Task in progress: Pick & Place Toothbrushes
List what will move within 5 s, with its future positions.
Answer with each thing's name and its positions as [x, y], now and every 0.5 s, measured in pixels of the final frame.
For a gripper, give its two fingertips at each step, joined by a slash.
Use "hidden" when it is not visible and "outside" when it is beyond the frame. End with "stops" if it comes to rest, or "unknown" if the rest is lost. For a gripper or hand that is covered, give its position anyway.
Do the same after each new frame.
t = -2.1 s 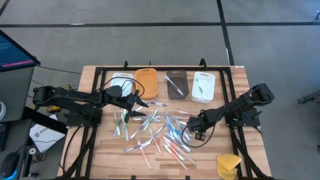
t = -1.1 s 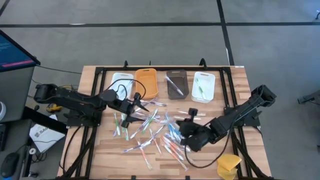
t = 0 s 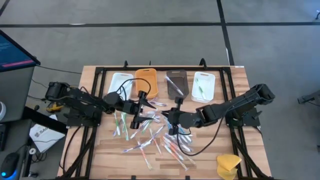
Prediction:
orange wrapped toothbrush: [161, 113] [160, 113] [158, 113] [149, 91] [142, 72] [142, 69] [142, 72] [143, 74] [147, 75] [148, 80] [147, 82]
robot's left gripper: [156, 109]/[154, 119] [157, 111]/[156, 113] [158, 112]/[158, 113] [150, 89]/[150, 90] [141, 68]/[141, 69] [146, 66]/[147, 67] [140, 67]/[140, 67] [147, 70]/[147, 70] [149, 71]/[149, 72] [150, 77]/[150, 77] [148, 79]/[148, 79]
robot's right gripper: [161, 112]/[161, 112] [161, 114]/[161, 114] [165, 118]/[165, 112] [182, 107]/[185, 96] [194, 97]/[197, 87] [196, 89]/[201, 79] [203, 100]/[208, 92] [204, 112]/[209, 103] [203, 119]/[207, 110] [200, 120]/[204, 110] [200, 120]/[204, 110]

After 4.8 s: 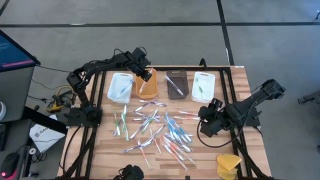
robot's left gripper: [148, 77]/[148, 78] [148, 79]/[149, 81] [148, 74]/[151, 77] [146, 81]/[147, 86] [142, 90]/[142, 95] [143, 100]/[143, 105] [144, 105]/[143, 111] [143, 110]/[142, 115] [144, 111]/[142, 117] [144, 114]/[142, 120] [144, 114]/[142, 120]
robot's right gripper: [200, 120]/[204, 110] [200, 120]/[204, 110] [200, 120]/[204, 110] [192, 125]/[194, 115] [189, 125]/[192, 115] [187, 126]/[190, 116] [182, 125]/[186, 117] [177, 128]/[181, 119] stops

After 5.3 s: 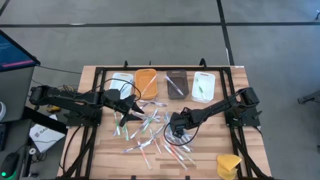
blue wrapped toothbrush: [182, 130] [182, 130] [182, 129] [185, 128] [188, 126] [179, 119] [169, 118] [163, 120] [162, 120] [159, 120] [157, 120]
robot's left gripper: [144, 114]/[142, 120] [144, 114]/[142, 120] [144, 114]/[142, 120] [145, 113]/[143, 119] [145, 113]/[143, 119] [145, 113]/[143, 119] [145, 118]/[141, 125] [150, 122]/[145, 130] [151, 119]/[146, 130] [154, 115]/[151, 126] [159, 114]/[156, 125]
robot's right gripper: [175, 127]/[179, 119] [177, 126]/[181, 119] [178, 124]/[179, 121] [178, 123]/[178, 123] [181, 119]/[181, 119] [175, 115]/[175, 115] [166, 118]/[167, 118] [163, 120]/[163, 120] [162, 120]/[163, 120] [159, 120]/[159, 120] [158, 120]/[158, 120]

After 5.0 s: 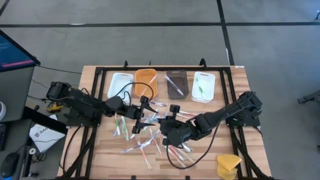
blue wrapped toothbrush: [157, 120] [157, 120] [157, 120] [150, 111] [138, 96] [128, 84] [124, 85] [120, 87] [120, 89] [122, 91] [123, 92]
robot's left gripper: [159, 114]/[156, 125] [159, 114]/[156, 125] [158, 119]/[157, 120] [156, 113]/[155, 114] [138, 93]/[138, 94] [128, 77]/[129, 78] [125, 76]/[125, 77] [122, 78]/[123, 79] [125, 82]/[126, 83] [122, 77]/[125, 81] [123, 71]/[127, 77]
robot's right gripper: [158, 120]/[158, 120] [158, 121]/[158, 121] [157, 120]/[157, 119] [169, 125]/[171, 119] [187, 123]/[189, 119] [188, 122]/[190, 119] [188, 122]/[190, 119] [188, 121]/[190, 118] [188, 121]/[190, 118] [188, 121]/[190, 118] [188, 119]/[189, 116]

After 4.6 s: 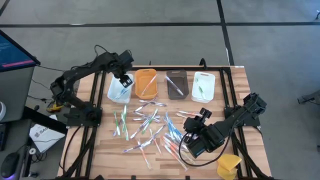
orange wrapped toothbrush: [192, 114] [192, 114] [192, 114] [192, 114] [192, 114] [192, 114] [192, 114] [192, 115] [191, 116] [181, 120] [168, 121]
robot's left gripper: [121, 76]/[124, 80] [126, 73]/[129, 79] [130, 85]/[131, 91] [130, 89]/[130, 95] [135, 92]/[135, 99] [137, 94]/[136, 100] [137, 94]/[136, 100] [136, 94]/[136, 101] [140, 102]/[138, 108] [143, 108]/[141, 115] [142, 106]/[140, 114]
robot's right gripper: [188, 121]/[190, 118] [188, 119]/[190, 116] [191, 121]/[193, 113] [204, 112]/[208, 106] [193, 114]/[195, 108] [187, 115]/[189, 109] [184, 118]/[186, 113] [185, 116]/[185, 115] [185, 115]/[185, 115] [175, 120]/[175, 120] [156, 124]/[156, 123]

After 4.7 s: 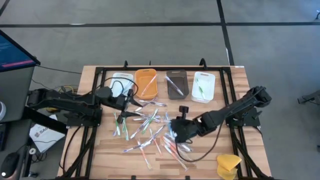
orange wrapped toothbrush: [174, 122] [163, 120] [152, 117] [147, 115] [147, 114] [147, 112] [147, 111] [149, 109] [146, 93] [145, 76] [145, 73]
robot's left gripper: [143, 107]/[141, 115] [144, 109]/[142, 117] [150, 109]/[147, 117] [152, 110]/[150, 119] [153, 108]/[150, 117] [155, 106]/[153, 116] [155, 106]/[154, 112] [156, 108]/[156, 108] [147, 93]/[147, 93] [147, 75]/[147, 75] [147, 76]/[147, 76]
robot's right gripper: [169, 122]/[169, 122] [150, 123]/[150, 123] [145, 118]/[145, 118] [144, 114]/[144, 114] [144, 113]/[144, 113] [144, 110]/[144, 110] [144, 111]/[144, 111] [145, 113]/[146, 107] [169, 118]/[173, 108] [179, 122]/[183, 112] [181, 112]/[186, 103]

